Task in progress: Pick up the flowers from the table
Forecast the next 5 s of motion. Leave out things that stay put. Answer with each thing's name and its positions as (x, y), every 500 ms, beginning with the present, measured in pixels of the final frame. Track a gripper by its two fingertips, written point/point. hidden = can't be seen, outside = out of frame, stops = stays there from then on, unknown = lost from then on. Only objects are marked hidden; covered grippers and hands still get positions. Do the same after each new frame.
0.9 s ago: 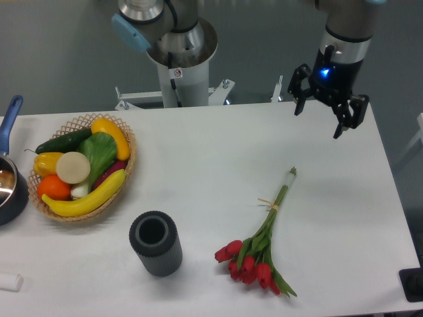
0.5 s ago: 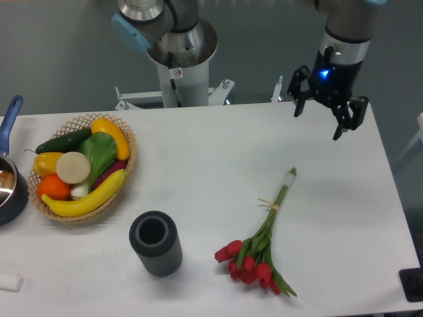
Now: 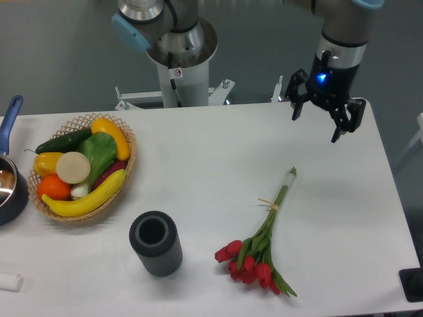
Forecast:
gripper: (332, 140)/(296, 120) (323, 147)/(284, 131) (311, 175)/(271, 164) (302, 208)/(265, 196) (299, 228)/(263, 215) (286, 236)/(252, 222) (281, 237)/(248, 223) (279, 237)/(248, 223) (273, 235)/(252, 226) (271, 235)/(260, 230) (270, 233)/(263, 230)

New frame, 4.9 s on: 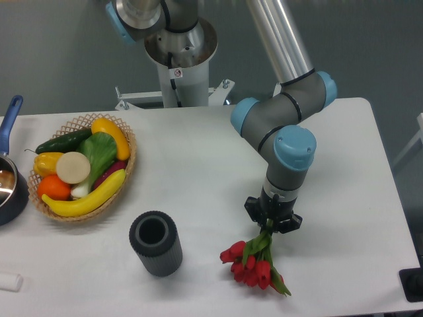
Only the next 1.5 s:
bunch of red tulips: (262, 246) (273, 239) (289, 226) (309, 198)
gripper: (270, 233)/(262, 230) (284, 227)/(275, 224) (296, 214)/(285, 211) (307, 191)/(295, 188)

